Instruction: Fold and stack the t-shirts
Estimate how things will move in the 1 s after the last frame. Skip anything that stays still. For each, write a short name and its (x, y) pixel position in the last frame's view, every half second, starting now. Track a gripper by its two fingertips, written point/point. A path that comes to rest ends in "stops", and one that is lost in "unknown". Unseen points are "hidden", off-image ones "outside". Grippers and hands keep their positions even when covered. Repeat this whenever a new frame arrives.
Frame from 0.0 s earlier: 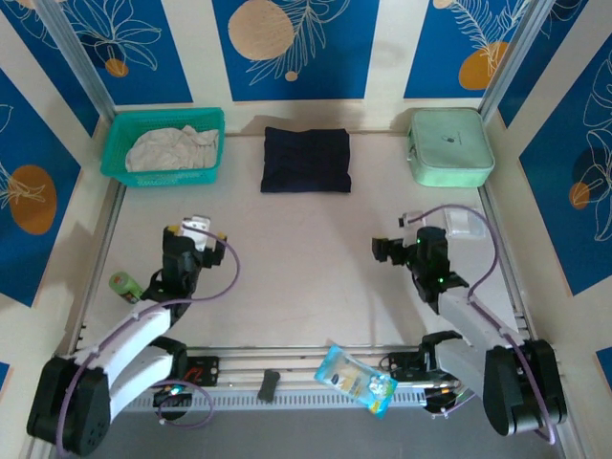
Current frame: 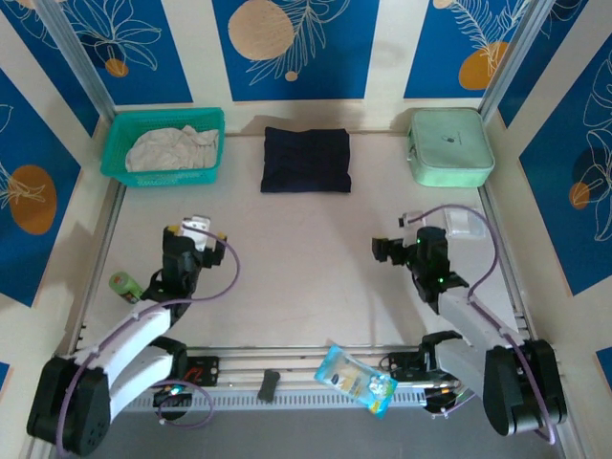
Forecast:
robot's left gripper: (179, 227)/(215, 233) (182, 224)/(216, 228) (183, 214)/(215, 217)
robot's right gripper: (380, 237)/(413, 233) (380, 228)/(411, 223) (387, 210)/(418, 207)

